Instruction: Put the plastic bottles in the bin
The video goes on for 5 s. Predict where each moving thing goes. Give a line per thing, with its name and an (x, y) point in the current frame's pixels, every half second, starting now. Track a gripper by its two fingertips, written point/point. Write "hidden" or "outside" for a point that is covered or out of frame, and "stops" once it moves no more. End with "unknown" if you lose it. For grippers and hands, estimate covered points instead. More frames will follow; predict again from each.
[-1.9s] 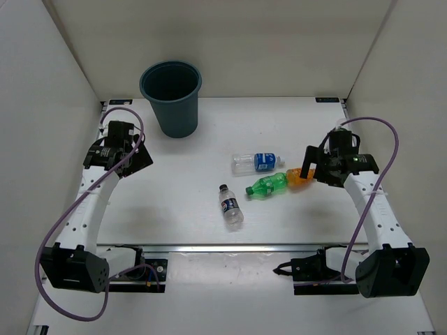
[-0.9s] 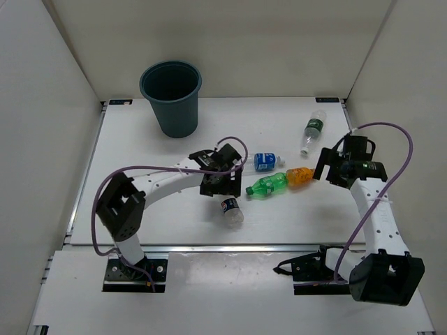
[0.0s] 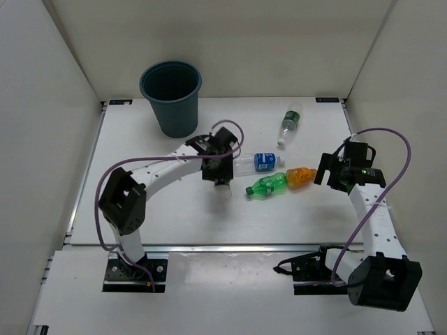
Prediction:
clear bottle with black cap: (222, 181) (173, 75) hidden hidden hidden hidden hidden hidden hidden hidden hidden
clear bottle with green label: (289, 124) (275, 120) (261, 115) (247, 113) (237, 111) (237, 110) (247, 106) (260, 108) (251, 156) (242, 170) (235, 171)
robot's left gripper: (214, 179)/(229, 179) (158, 62)/(173, 56) (150, 70)/(173, 62) (141, 147)/(165, 140) (141, 185)/(164, 176) (139, 188)/(162, 180) (145, 184)/(168, 177) (174, 170)/(195, 165) (219, 157)/(234, 150) (226, 156)/(240, 148) (229, 155)/(240, 148)
robot's right gripper: (319, 181)/(346, 188) (303, 179)/(329, 184) (292, 160)/(317, 164) (250, 106)/(272, 110) (232, 107)/(251, 113) (231, 108)/(244, 115) (234, 108)/(245, 112) (258, 108)/(271, 108) (247, 179)/(255, 174) (240, 175)/(246, 168) (232, 180)/(237, 172)

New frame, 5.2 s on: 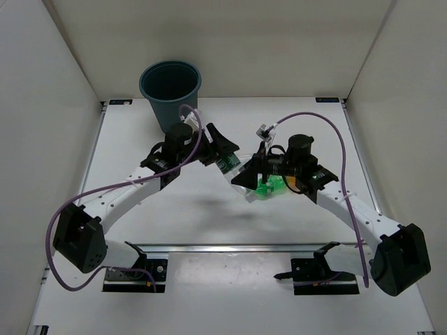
clear bottle with green label: (233, 172) (195, 100) (165, 81) (168, 81) hidden (180, 90) stops
orange bottle: (301, 176) (301, 176) (301, 176) (301, 176) (301, 176) (302, 178) (294, 165) (272, 156) (235, 164) (231, 157) (228, 157)
robot's left gripper: (226, 154)/(237, 147) (177, 82)/(194, 73) (142, 60)/(160, 52) (126, 58)/(147, 47) (175, 103)/(200, 100) (168, 168)/(189, 163) (175, 168)/(195, 164) (214, 161)/(229, 158) (220, 153)/(237, 148) (220, 149)/(232, 145) (218, 147)/(229, 143)
robot's right gripper: (231, 180)/(239, 169) (257, 162)/(275, 155) (294, 169)/(319, 174) (297, 173)/(323, 180) (301, 164)/(320, 181) (295, 170)/(311, 188) (299, 171)/(310, 181) (253, 169)/(264, 165) (232, 173)/(240, 167) (227, 166)/(236, 161) (224, 167)/(233, 162)

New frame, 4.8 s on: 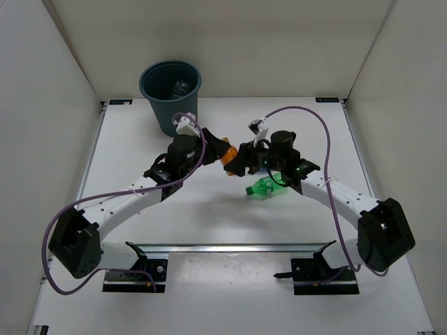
orange bottle: (229, 156) (226, 158) (210, 137) hidden hidden hidden hidden hidden hidden hidden hidden
green bottle: (268, 185) (268, 185) (268, 185) (268, 185) (268, 185) (267, 187) (265, 192) (263, 193) (256, 188) (240, 190) (228, 186)
robot's left gripper: (219, 147)/(228, 144) (220, 147)/(232, 144) (207, 138)/(220, 134) (152, 45)/(168, 37) (141, 61)/(162, 52) (181, 105)/(204, 106) (187, 175)/(206, 174) (188, 182)/(206, 180) (192, 185)/(208, 182) (211, 174)/(227, 171) (208, 169)/(224, 165)
robot's right gripper: (224, 167)/(233, 162) (222, 168)/(231, 162) (225, 165)/(239, 157) (260, 164)/(282, 167) (271, 171)/(293, 181) (270, 175)/(291, 186) (269, 180)/(291, 189) (250, 188)/(272, 184) (247, 189)/(260, 186) (228, 192)/(236, 184) (216, 186)/(224, 179)

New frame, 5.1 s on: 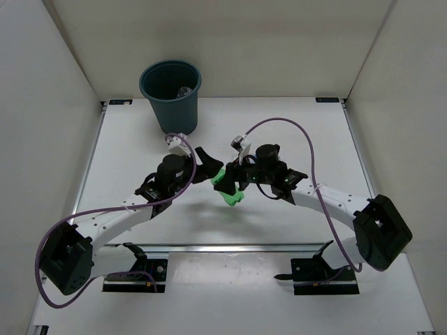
green bottle: (226, 185) (216, 182) (196, 145) hidden (180, 82) hidden (172, 96) stops
clear bottle with blue label: (257, 163) (257, 163) hidden (257, 163) (257, 163) (256, 161) (259, 169) (239, 163) (224, 177) (217, 181) (202, 150)
robot's left gripper: (207, 168)/(223, 163) (211, 163)/(218, 161) (179, 108)/(188, 105) (156, 53)/(165, 49) (143, 44)/(166, 36) (191, 122)/(213, 121) (166, 149)/(188, 147) (199, 165)/(215, 162) (201, 157)/(219, 153) (206, 154)/(213, 152) (185, 124)/(193, 121)
robot's right gripper: (214, 187)/(222, 179) (209, 187)/(217, 179) (230, 169)/(248, 162) (260, 172)/(284, 177) (267, 155)/(288, 169) (255, 149)/(274, 163) (255, 163)/(267, 171) (231, 165)/(243, 164) (214, 183)/(222, 176) (208, 187)/(217, 180) (217, 172)/(232, 164)

